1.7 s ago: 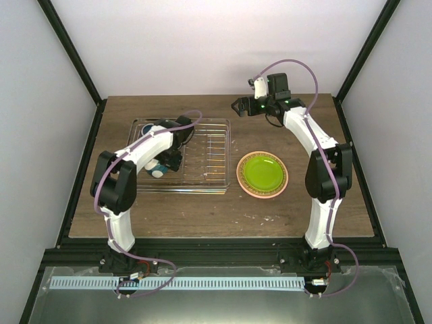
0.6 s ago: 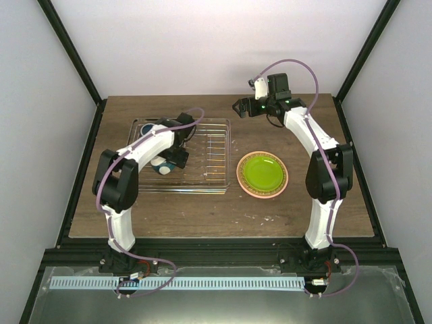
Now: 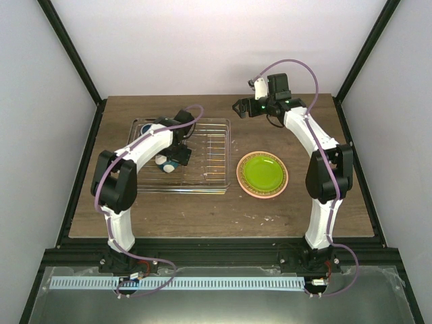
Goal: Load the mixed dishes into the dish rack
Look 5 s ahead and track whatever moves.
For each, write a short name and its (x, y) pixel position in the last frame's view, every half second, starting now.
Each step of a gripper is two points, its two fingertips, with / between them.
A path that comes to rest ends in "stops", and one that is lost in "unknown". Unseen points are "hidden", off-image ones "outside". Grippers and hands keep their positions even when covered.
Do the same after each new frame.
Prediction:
teal and white bowl: (166, 162) (164, 160) (162, 160) (158, 163) (146, 167) (141, 167) (143, 168) (146, 169) stops
robot's left gripper: (160, 155)/(183, 163) (161, 153)/(178, 159) (160, 152)/(177, 158) (154, 156)/(171, 162) (141, 159)/(158, 166) (133, 159)/(150, 168) (133, 160)/(155, 170) (140, 162)/(163, 170) (153, 119)/(179, 123) (180, 106)/(204, 109) (190, 115)/(212, 118)
robot's right gripper: (234, 107)/(253, 103) (234, 107)/(253, 103) (234, 107)/(253, 103) (234, 108)/(252, 103) (233, 108)/(252, 103) (233, 108)/(252, 103) (233, 108)/(252, 103) (233, 108)/(252, 103) (237, 110)/(256, 105) (252, 133)/(273, 132) (263, 157)/(281, 159)

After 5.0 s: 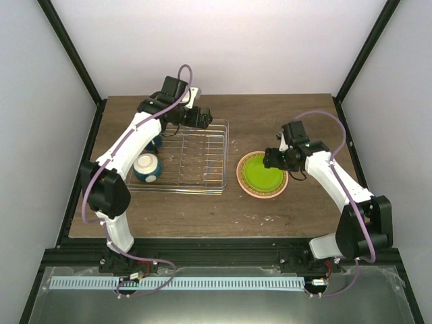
green plate: (263, 173) (263, 173) (267, 174) (267, 174) (266, 174) (261, 173) (259, 173) (259, 173) (258, 173) (255, 171) (251, 169)
robot's right gripper: (264, 161)/(282, 163) (266, 172)/(282, 176) (266, 172)/(284, 176) (270, 172)/(289, 176) (274, 176)/(287, 178) (277, 175)/(281, 176) (278, 170)/(278, 170) (271, 171)/(280, 172) (268, 171)/(277, 172) (262, 169)/(270, 171) (259, 169)/(266, 171)

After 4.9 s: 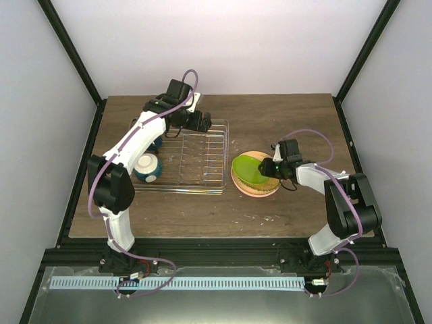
green plate: (251, 169) (248, 169) (245, 171) (247, 175) (253, 170) (255, 154) (253, 132) (247, 115) (229, 112) (216, 110) (207, 110)
woven yellow plate: (257, 173) (253, 176) (250, 177) (248, 177) (252, 175) (256, 173) stops
robot's left gripper: (189, 121)/(211, 125) (189, 122)/(211, 126) (189, 123)/(211, 126) (189, 123)/(211, 126) (190, 123)/(212, 126) (191, 124)/(213, 127) (192, 125)/(213, 128) (183, 117)/(205, 117) (175, 114)/(198, 114) (172, 112)/(195, 111) (170, 110)/(193, 108)
robot's right gripper: (259, 169)/(266, 171) (258, 175)/(266, 177) (258, 179)/(259, 179) (260, 179)/(261, 179) (275, 171)/(275, 171) (275, 158)/(275, 158) (274, 131)/(274, 131) (269, 113)/(269, 113) (246, 106)/(246, 106) (233, 104)/(233, 104) (224, 100)/(224, 100)

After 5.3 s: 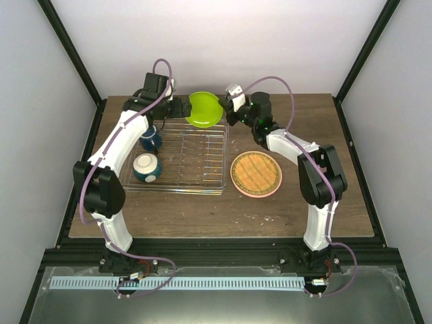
green plate: (204, 109) (202, 112) (199, 118) (196, 126) (194, 136) stops
robot's left gripper: (168, 109)/(191, 107) (167, 109)/(190, 107) (164, 108)/(187, 106) (163, 108)/(186, 106) (164, 107)/(187, 105) (165, 110)/(187, 108) (172, 112)/(195, 111) (174, 113)/(197, 113) stops
robot's right gripper: (219, 101)/(219, 101) (217, 104)/(218, 104) (214, 108)/(214, 108) (209, 116)/(209, 116) (208, 121)/(216, 113) (226, 115)/(243, 106) (245, 139)/(263, 136) (254, 158)/(274, 161) (255, 171)/(275, 174) (256, 173)/(278, 176) (257, 176)/(279, 180)

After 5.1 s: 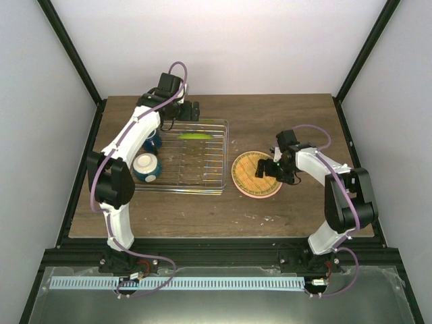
teal and white bowl: (147, 168) (146, 168) (138, 165) (136, 164) (136, 164) (136, 164) (136, 164) (136, 164) (137, 164) (142, 165) (153, 167)
dark blue mug: (151, 138) (150, 138) (143, 136) (142, 136) (142, 136) (142, 136) (142, 136) (142, 136) (142, 136) (146, 137) (154, 139)
wire dish rack: (175, 156) (174, 156) (163, 155) (163, 155) (163, 155) (163, 155) (163, 155) (163, 155) (163, 155) (169, 154) (180, 153)
green plate: (194, 136) (193, 136) (185, 136) (185, 136) (185, 136) (185, 136) (185, 136) (185, 136) (185, 136) (190, 136) (199, 134)
woven yellow plate: (257, 174) (252, 176) (237, 174) (243, 168) (256, 153) (262, 142) (260, 127) (256, 115) (255, 110) (248, 106) (235, 108)
light orange plate: (257, 174) (252, 177) (237, 175) (242, 170) (254, 160) (258, 157) (258, 163) (259, 169) stops
robot's left gripper: (176, 113)/(199, 113) (177, 114)/(200, 115) (177, 113)/(200, 114) (175, 112)/(199, 114) (157, 108)/(181, 107) (126, 112)/(151, 106) (95, 122)/(118, 110) (81, 144)/(102, 128) (79, 163)/(100, 149) (85, 180)/(105, 164) (99, 183)/(119, 167)
robot's right gripper: (257, 175)/(278, 180) (256, 174)/(271, 179) (257, 172)/(257, 172) (263, 164)/(264, 164) (278, 144)/(279, 144) (280, 132)/(281, 132) (278, 120)/(279, 120) (275, 108)/(276, 107) (275, 104)/(275, 103) (271, 101)/(272, 101) (252, 105)/(253, 104)

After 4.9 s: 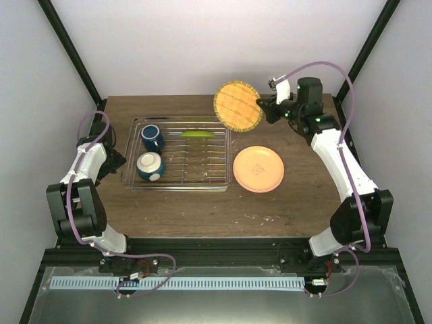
wire dish rack: (178, 153) (186, 153) stops
woven yellow plate: (238, 106) (226, 112) (221, 115) (214, 131) (208, 130) (207, 134) (205, 140) (203, 144) stops
robot's left gripper: (96, 182)/(116, 166) (104, 188)/(124, 172) (96, 156)/(117, 141) (94, 143)/(114, 128) (95, 144)/(115, 129) (94, 144)/(115, 129) (94, 143)/(114, 128) (95, 143)/(115, 128) (109, 123)/(132, 112) (127, 102)/(153, 95) (128, 106)/(153, 100)
robot's right gripper: (258, 101)/(258, 101) (245, 106)/(246, 105) (239, 109)/(240, 108) (231, 124)/(231, 123) (225, 123)/(226, 122) (222, 128)/(223, 127) (219, 132)/(220, 129) (220, 135)/(224, 124) (236, 115)/(251, 104) (272, 135)/(286, 136) (277, 158)/(289, 160)

